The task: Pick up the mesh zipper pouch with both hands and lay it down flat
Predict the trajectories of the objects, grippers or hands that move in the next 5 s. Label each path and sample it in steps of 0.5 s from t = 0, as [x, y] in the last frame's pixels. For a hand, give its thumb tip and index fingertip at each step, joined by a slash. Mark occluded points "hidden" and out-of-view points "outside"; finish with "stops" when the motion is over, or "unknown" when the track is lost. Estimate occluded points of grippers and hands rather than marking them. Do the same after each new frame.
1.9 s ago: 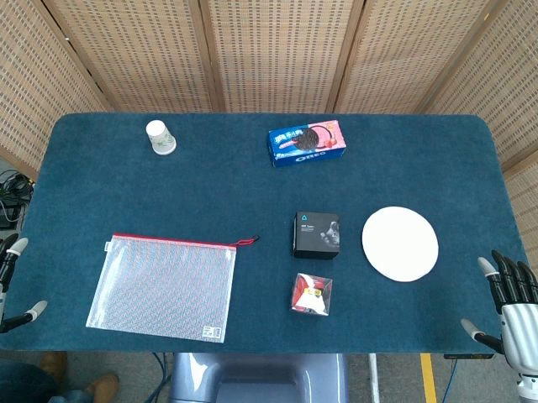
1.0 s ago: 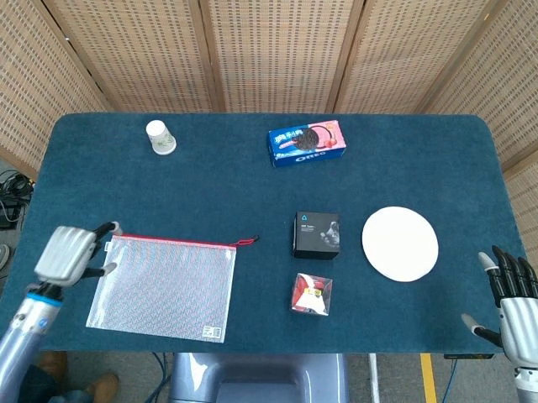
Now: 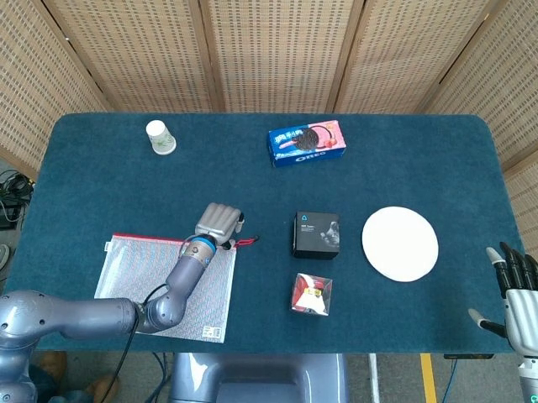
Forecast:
mesh pouch with red zipper: [165, 287] [165, 287] [165, 287] [165, 287] [165, 287] [168, 286] [180, 280] [203, 266] [220, 257] [226, 255] [228, 255]
left hand: [234, 243]/[239, 231] [244, 248]/[250, 236] [248, 251]/[255, 239] [249, 250]/[254, 242] [250, 249]/[253, 244] [251, 246]/[254, 241] [251, 232]/[254, 228] [257, 210]/[259, 206] [264, 197]/[266, 192] [272, 197]/[274, 193] [275, 199]/[277, 194]
right hand: [470, 310]/[488, 249] [471, 309]/[490, 248] [471, 309]/[490, 248] [472, 309]/[492, 248] [472, 310]/[492, 248] [471, 310]/[490, 249] [459, 307]/[474, 244] [415, 282]/[420, 219] [360, 260]/[358, 204] [305, 245]/[302, 204] [280, 235]/[282, 201]

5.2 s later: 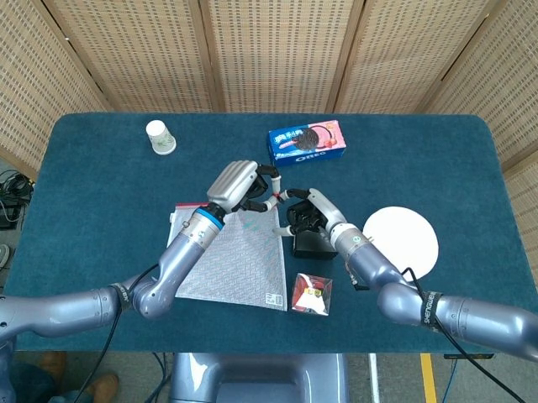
mesh pouch with red zipper: [228, 255] [228, 254] [228, 254] [229, 251] [229, 251] [228, 248] [234, 246] [241, 241] [246, 232] [252, 222] [253, 217]
left hand: [275, 198]/[277, 193] [274, 197]/[276, 192] [272, 196]/[274, 192] [271, 197]/[273, 192] [269, 196]/[271, 191] [266, 195]/[268, 190] [256, 189]/[257, 184] [236, 183]/[237, 178] [214, 181]/[214, 175] [177, 176]/[176, 171] [157, 172]/[156, 167]
right hand: [274, 231]/[279, 199] [265, 224]/[277, 196] [272, 213]/[277, 195] [272, 208]/[276, 197] [276, 207]/[276, 198] [276, 205]/[276, 197] [280, 200]/[279, 193] [287, 194]/[285, 186] [293, 187]/[291, 179] [304, 182]/[302, 175] [311, 181]/[309, 173]

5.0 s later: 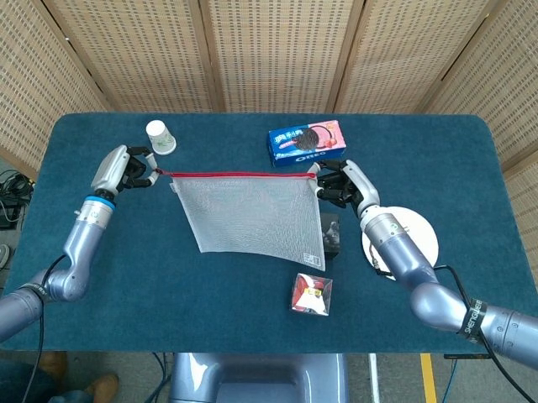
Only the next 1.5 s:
mesh pouch with red zipper: [253, 217] [250, 216] [241, 228] [241, 228]
left hand: [157, 172]/[156, 167] [161, 175]/[161, 168] [146, 182]/[131, 118] [75, 226]/[59, 161]
right hand: [311, 181]/[309, 173] [318, 197]/[305, 173] [335, 207]/[353, 142] [420, 240]/[430, 175]

